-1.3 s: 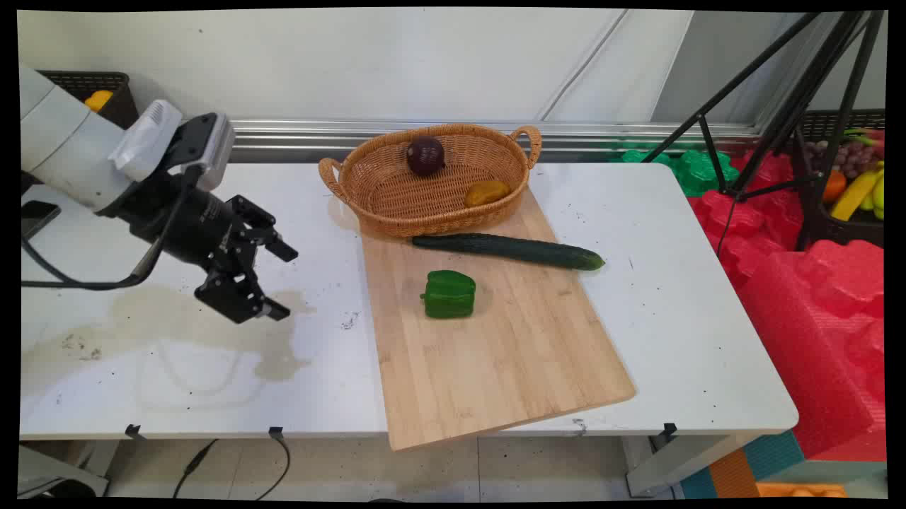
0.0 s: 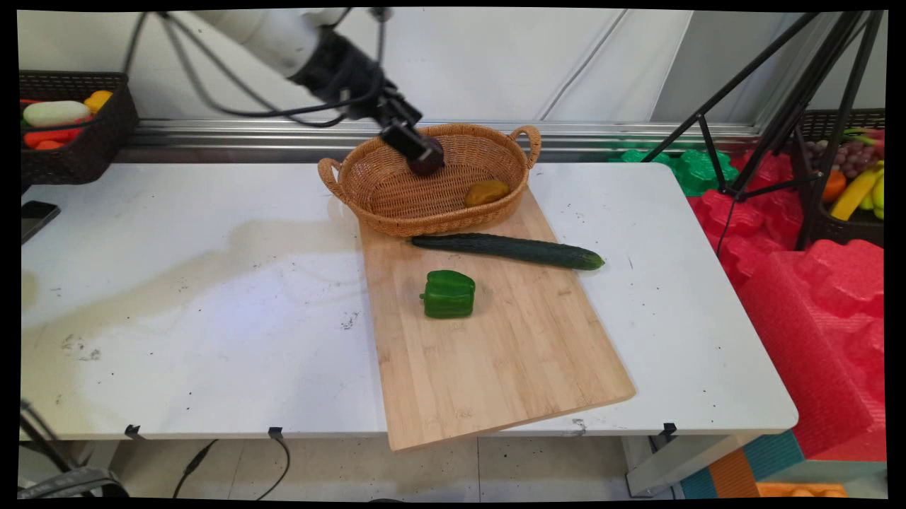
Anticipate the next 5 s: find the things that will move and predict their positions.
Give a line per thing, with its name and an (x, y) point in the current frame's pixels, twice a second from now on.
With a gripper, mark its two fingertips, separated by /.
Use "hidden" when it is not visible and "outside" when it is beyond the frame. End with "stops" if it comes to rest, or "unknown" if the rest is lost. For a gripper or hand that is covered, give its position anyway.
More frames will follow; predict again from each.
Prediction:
yellow-brown potato: (487, 194) (487, 194) (487, 194) (487, 194) (487, 194) (486, 193) (489, 180) (496, 150) (506, 144) (523, 186) (541, 252)
black robot gripper: (428, 154)/(419, 120) (472, 150)/(457, 128) (486, 163)/(476, 146) (492, 182)/(485, 164) (495, 197)/(488, 178) (494, 200)/(487, 182) (497, 187)/(490, 172) (506, 157)/(497, 141) (515, 151)/(504, 134) (531, 195)/(521, 175) (546, 264)/(539, 238)

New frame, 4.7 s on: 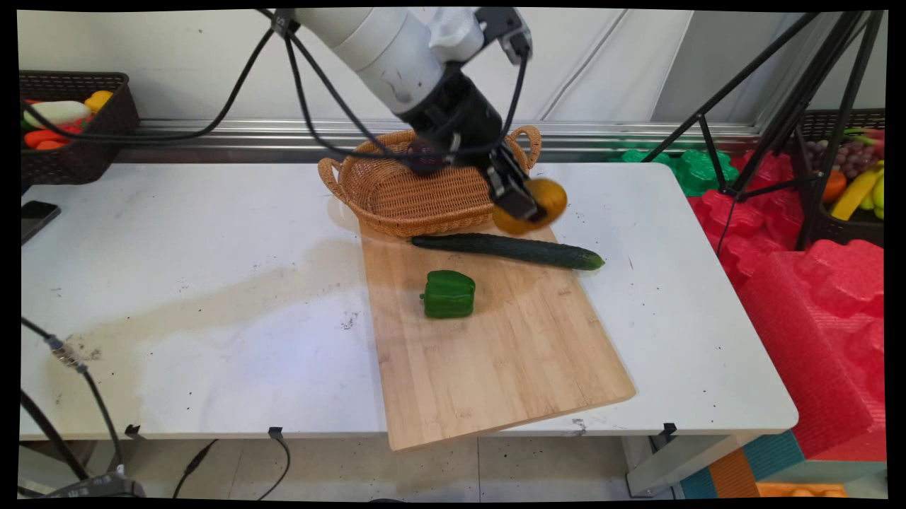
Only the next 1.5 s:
yellow-brown potato: (529, 206) (547, 274) (541, 296) (533, 314)
black robot gripper: (538, 216)/(529, 195) (550, 288)/(544, 260) (543, 310)/(539, 283) (535, 328)/(533, 302)

